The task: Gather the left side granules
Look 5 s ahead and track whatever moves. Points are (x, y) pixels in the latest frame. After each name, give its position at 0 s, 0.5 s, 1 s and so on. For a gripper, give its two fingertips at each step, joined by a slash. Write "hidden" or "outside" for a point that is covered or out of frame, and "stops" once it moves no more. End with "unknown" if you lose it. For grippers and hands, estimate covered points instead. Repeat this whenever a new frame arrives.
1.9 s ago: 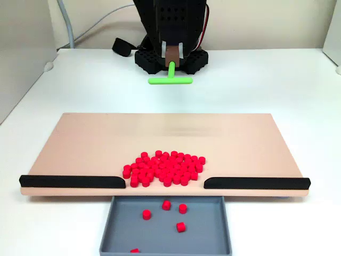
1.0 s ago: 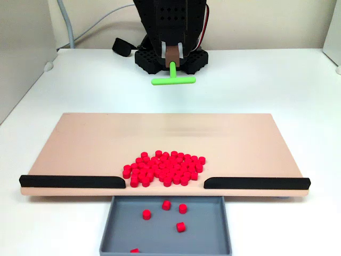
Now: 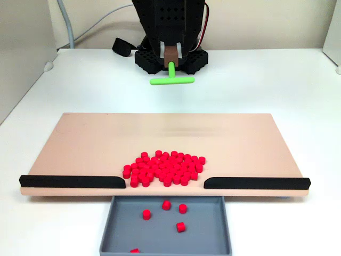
green T-shaped pusher with brown handle: (172, 68) (155, 74) (192, 83) (218, 98) (242, 118) (248, 133) (250, 148) (242, 156) (237, 161) stops
gripper: (177, 58)/(168, 58) (165, 62)/(156, 62) (212, 74)/(204, 71) (246, 87)/(240, 82) (266, 117)/(261, 112) (274, 135)/(271, 130) (275, 152)/(272, 145) (265, 164)/(263, 158) (259, 170)/(257, 163) (259, 173)/(258, 166) (255, 174)/(253, 167)

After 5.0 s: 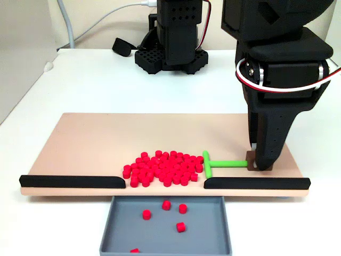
green T-shaped pusher with brown handle: (238, 164) (227, 164) (221, 165) (216, 166) (211, 167) (208, 151) (204, 112) (187, 79) (165, 74) (161, 78) (162, 80)
pile of red granules: (164, 169) (162, 169) (159, 169) (156, 169) (153, 168) stops
gripper: (255, 174)/(253, 167) (244, 176)/(244, 169) (238, 177)/(237, 170) (232, 178)/(231, 170) (226, 179)/(226, 171) (226, 170)/(225, 163) (236, 117)/(232, 111) (197, 62)/(188, 61) (170, 67)/(160, 66) (168, 70)/(159, 69) (168, 71)/(159, 71)

